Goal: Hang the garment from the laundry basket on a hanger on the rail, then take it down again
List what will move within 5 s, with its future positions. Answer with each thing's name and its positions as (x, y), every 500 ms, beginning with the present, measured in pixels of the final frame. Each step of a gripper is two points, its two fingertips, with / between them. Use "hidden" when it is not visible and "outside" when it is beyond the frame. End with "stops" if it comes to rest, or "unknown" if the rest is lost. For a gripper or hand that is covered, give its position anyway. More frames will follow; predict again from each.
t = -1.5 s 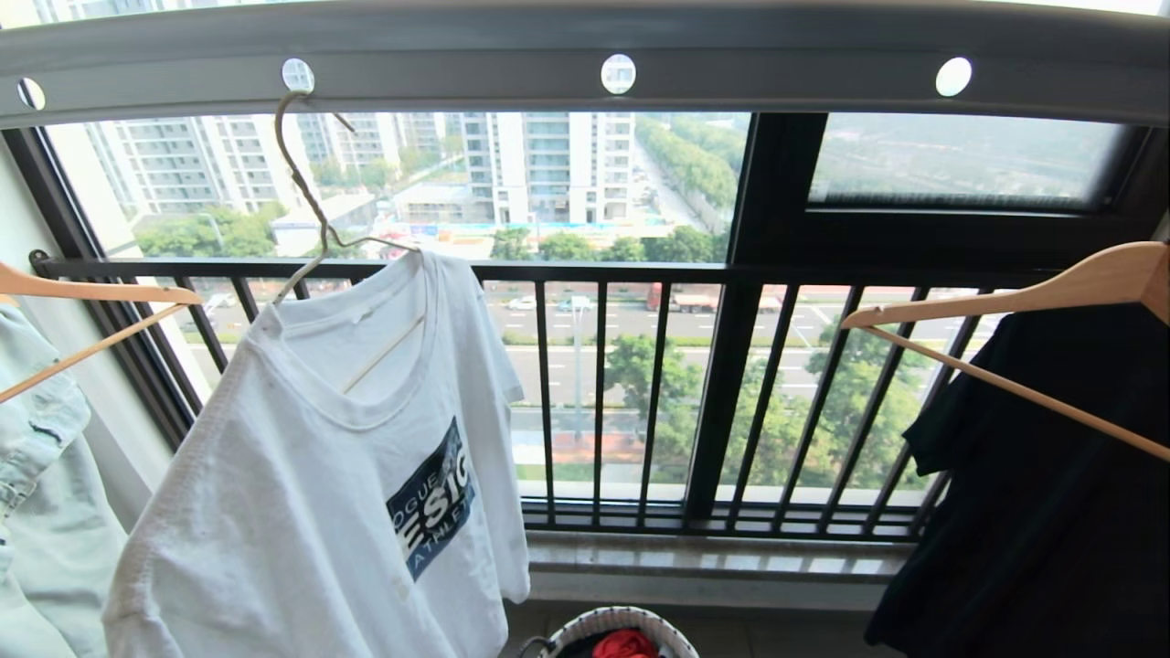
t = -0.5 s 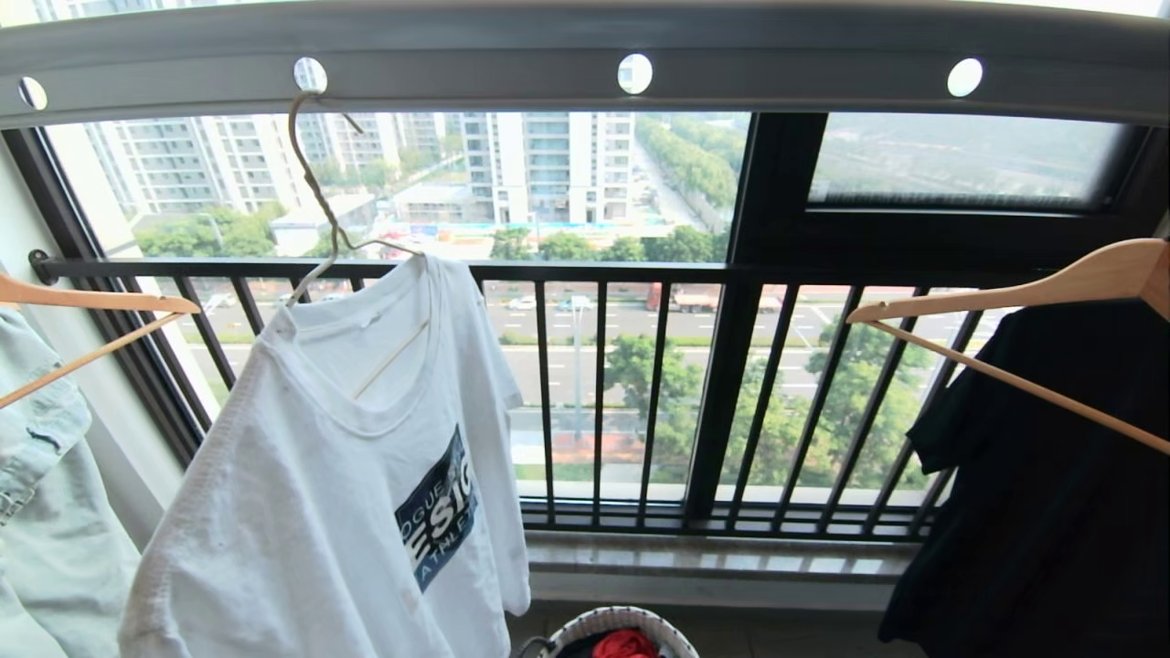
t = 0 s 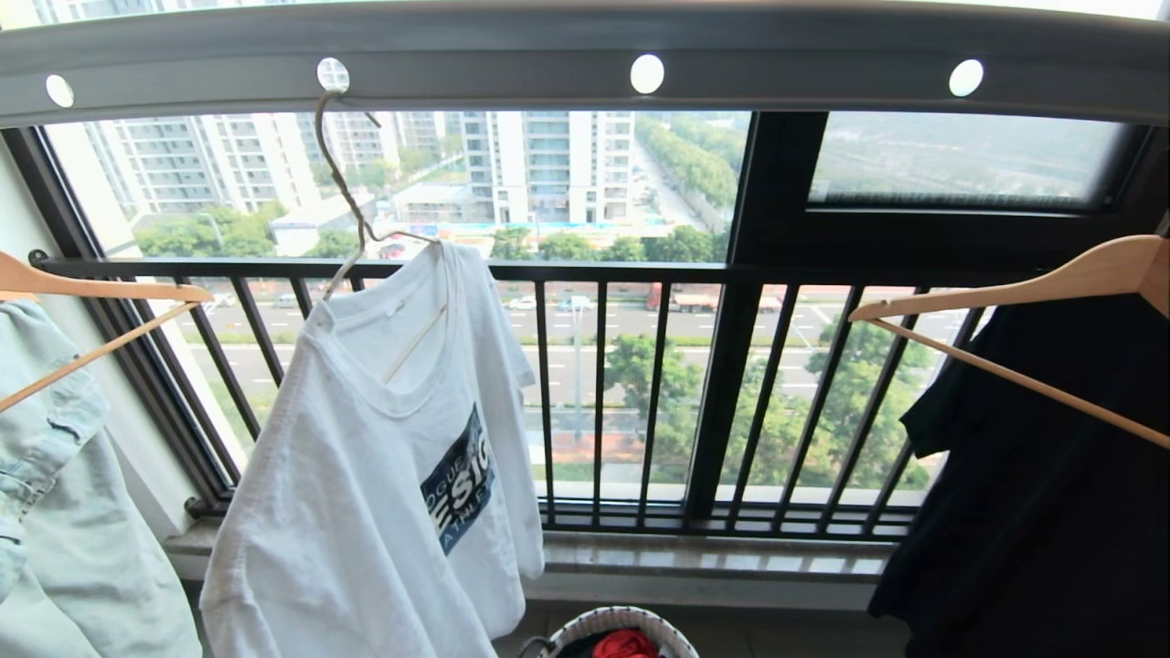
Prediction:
white printed T-shirt: (375, 479) (364, 481) (352, 483) (342, 484) (348, 485) (353, 486) (363, 483) (372, 479) (365, 478) (341, 475) (297, 476)
beige wire hanger: (369, 280) (357, 283) (346, 286) (335, 289) (341, 289) (348, 289) (355, 284) (362, 280) (366, 279) (343, 272) (308, 271)
robot's left gripper: outside (71, 300)/(117, 300) (121, 276)/(209, 278) (165, 274)/(276, 284) (238, 250)/(353, 262) (305, 241)/(414, 254) (343, 250)/(446, 265) (383, 245)/(421, 252) (397, 245)/(403, 247) (375, 230)/(382, 232) (346, 217)/(353, 218)

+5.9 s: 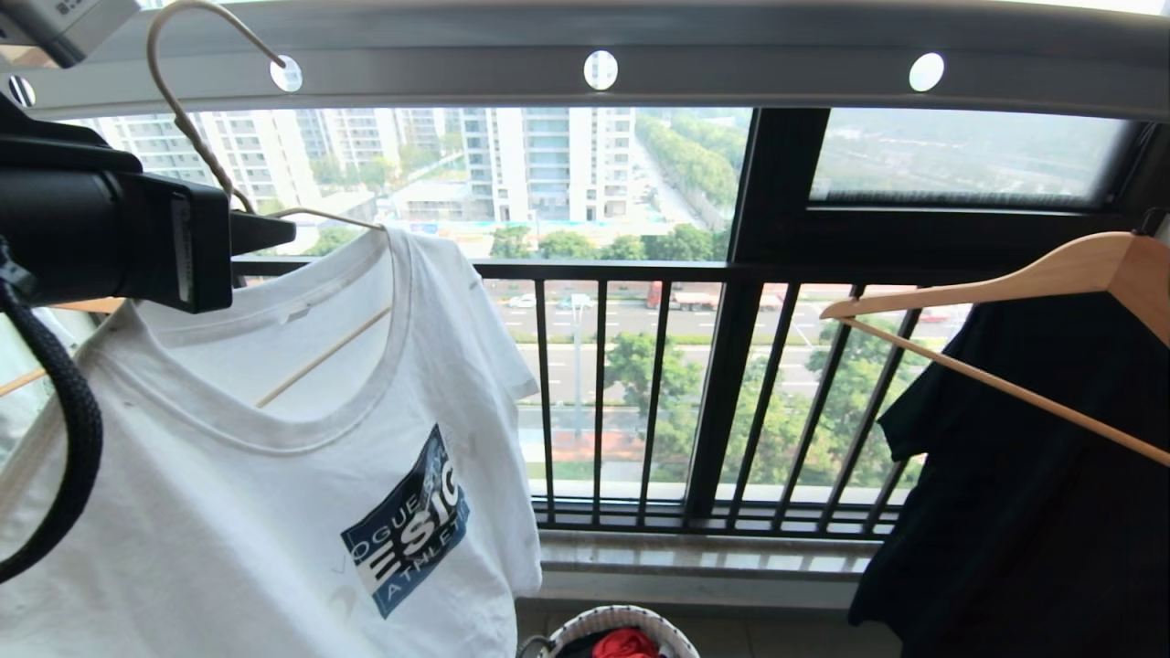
white printed T-shirt: (265, 479) (278, 535) (333, 548) (437, 557) (488, 555) (501, 548) (507, 545) (510, 538) (518, 528) (521, 522) (524, 517)
beige wire hanger: (241, 276) (231, 373) (292, 409) (396, 427) (463, 434) (486, 433) (488, 428) (488, 417) (490, 406) (497, 399) (504, 394)
robot's left gripper: (289, 223)/(297, 224) (284, 324)/(292, 326) (343, 356)/(349, 358) (440, 386)/(446, 387) (490, 383)/(496, 383) (504, 398)/(510, 399) (503, 395)/(509, 395) (506, 384)/(512, 385) (502, 370)/(508, 371) (514, 380)/(519, 381) (522, 366)/(528, 366)
robot's right gripper: outside outside outside outside outside outside outside (900, 367)/(902, 366) (706, 365)/(707, 365) (604, 422)/(652, 403) (570, 400)/(647, 382)

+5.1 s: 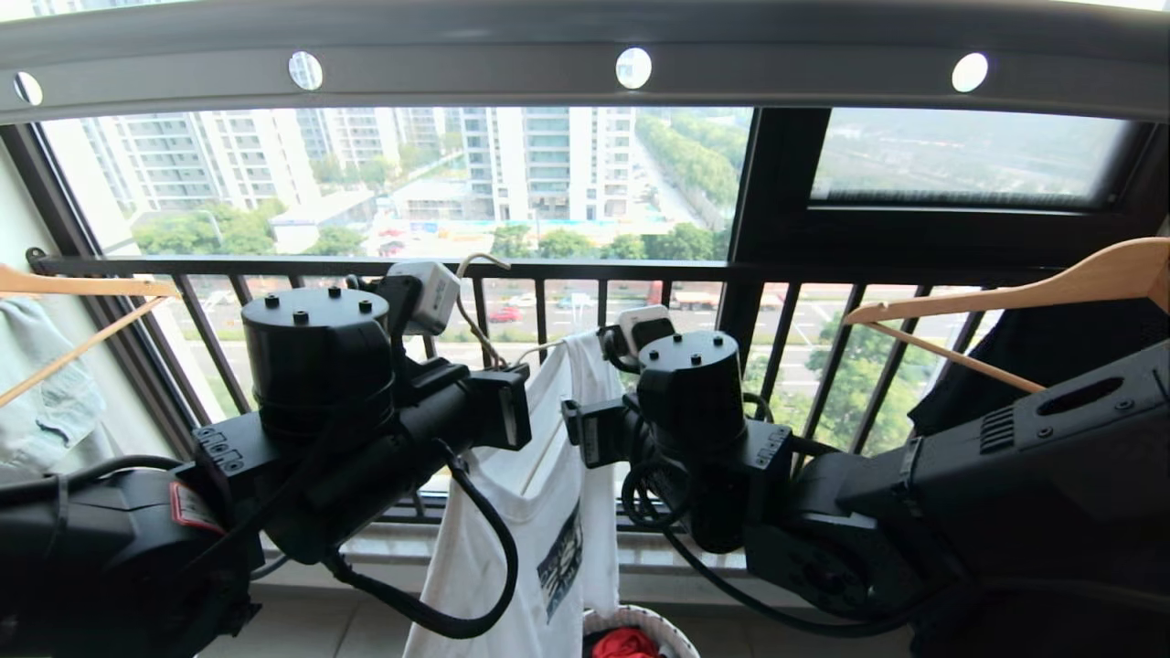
white printed T-shirt: (525, 515) (526, 514) (525, 512) (523, 508) (532, 510) (549, 514) (558, 512) (551, 515) (548, 519) (534, 520) (558, 512)
beige wire hanger: (506, 393) (501, 388) (498, 383) (500, 380) (507, 386) (520, 400) (526, 400) (529, 400) (523, 398) stops
robot's right gripper: (566, 398)/(646, 380) (557, 389)/(644, 373) (573, 368)/(660, 353) (597, 350)/(684, 338) (618, 339)/(664, 334) (654, 324)/(655, 324) (674, 320)/(676, 320) (684, 326)/(686, 326) (667, 345)/(669, 345) (644, 356)/(645, 355) (684, 319)/(685, 319)

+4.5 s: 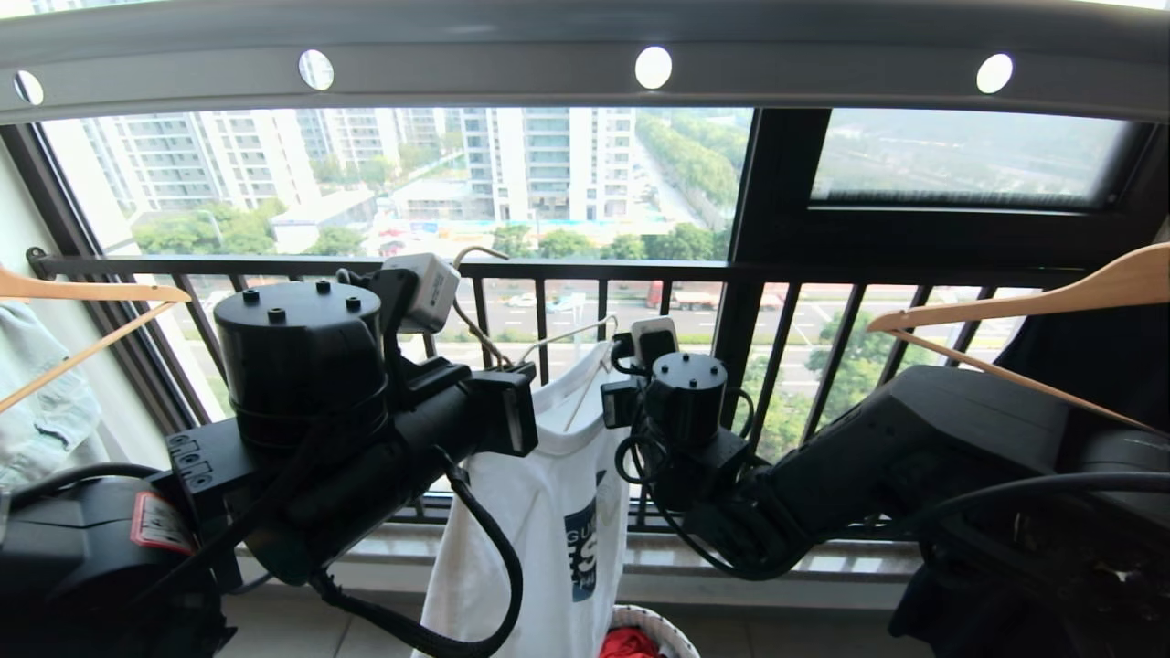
white printed T-shirt: (532, 521) (556, 512) (567, 512) (577, 512) (585, 511) (582, 513) (562, 538) (566, 562) (595, 573) (614, 584) (621, 597)
beige wire hanger: (516, 393) (524, 390) (530, 398) (535, 407) (539, 413) (537, 402) (536, 403) (517, 382) (497, 368) (493, 359) (488, 357)
robot's left gripper: (528, 363)/(534, 363) (528, 365)/(534, 365) (530, 376)/(536, 376) (538, 404)/(544, 406) (536, 405)/(542, 407) (535, 395)/(541, 396) (536, 401)/(541, 402) (524, 363)/(530, 363) (499, 344)/(504, 344) (493, 326)/(498, 326) (490, 324)/(495, 324)
robot's right gripper: (642, 357)/(643, 357) (682, 321)/(683, 321) (695, 315)/(697, 315) (706, 299)/(708, 299) (711, 301)/(712, 301) (709, 310)/(710, 310) (659, 355)/(661, 354) (633, 377)/(635, 377) (635, 377)/(637, 376) (637, 400)/(638, 400) (627, 433)/(628, 432)

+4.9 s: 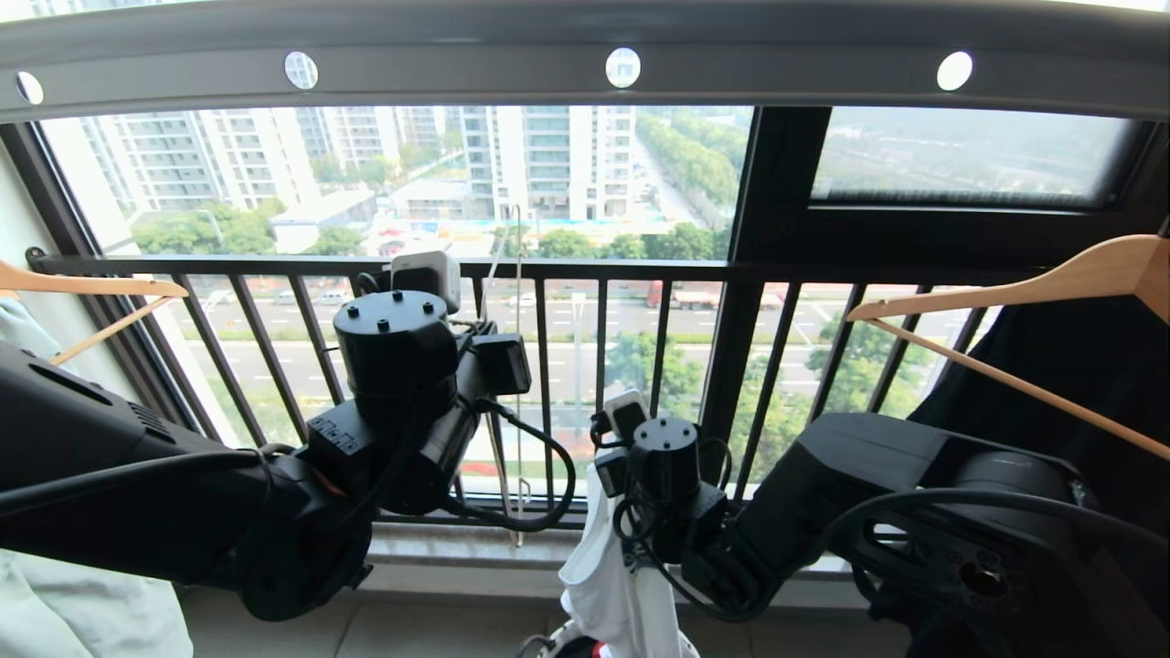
white printed T-shirt: (622, 596) (619, 604) (615, 612) (608, 620) (596, 638) stops
beige wire hanger: (488, 356) (487, 357) (486, 358) (486, 358) (486, 358) (488, 362) (493, 397) (449, 435) (363, 424) (302, 331) (314, 324)
robot's left gripper: (490, 323)/(495, 323) (488, 326)/(494, 325) (488, 324)/(494, 324) (488, 324)/(494, 323) (488, 324)/(493, 323) (489, 326)/(494, 326) (499, 360)/(504, 361) (477, 403)/(482, 405) (380, 379)/(386, 382) (308, 263)/(314, 264) (326, 250)/(332, 251)
robot's right gripper: (628, 426)/(629, 425) (622, 475)/(623, 474) (622, 493)/(623, 492) (613, 508)/(627, 494) (601, 521)/(640, 482) (609, 496)/(629, 477) (614, 474)/(615, 473) (615, 468)/(616, 467) (618, 449)/(619, 448) stops

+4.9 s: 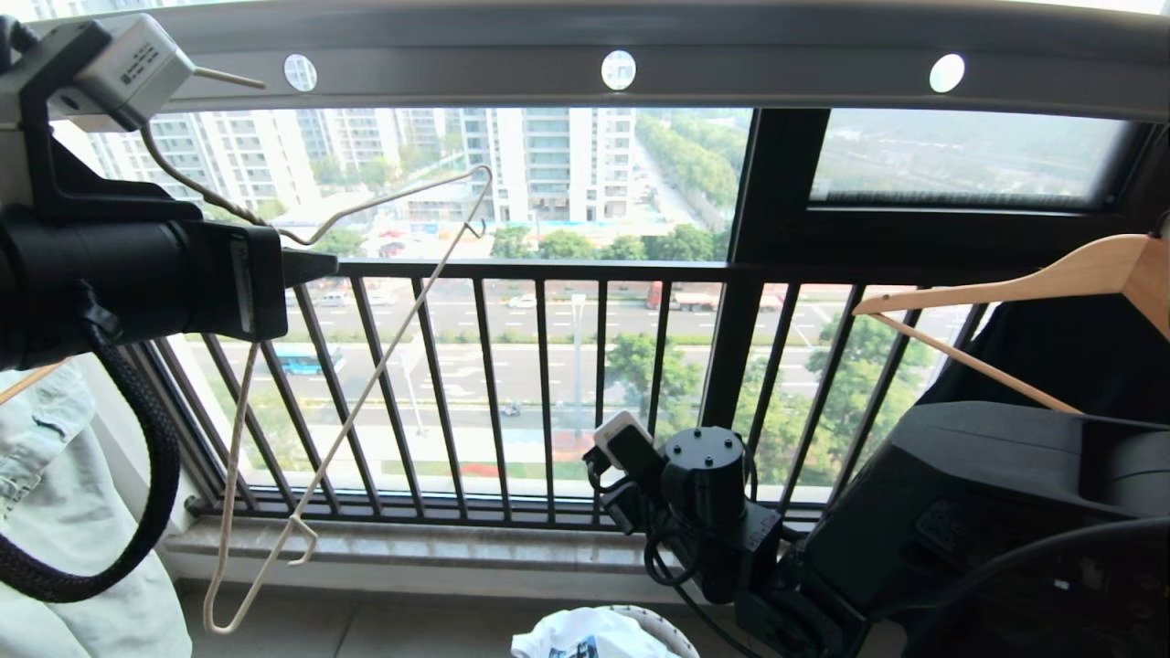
beige wire hanger: (314, 325) (309, 318) (304, 312) (308, 305) (319, 298) (326, 292) (322, 292) (318, 291) (333, 285) (355, 287) (353, 294)
robot's left gripper: (329, 256)/(335, 256) (310, 250)/(316, 251) (325, 236)/(330, 237) (344, 239)/(349, 239) (360, 232)/(365, 232) (365, 224)/(371, 225) (357, 225)/(362, 226) (343, 224)/(348, 224) (366, 243)/(371, 244) (386, 238)/(391, 239) (388, 256)/(393, 256)

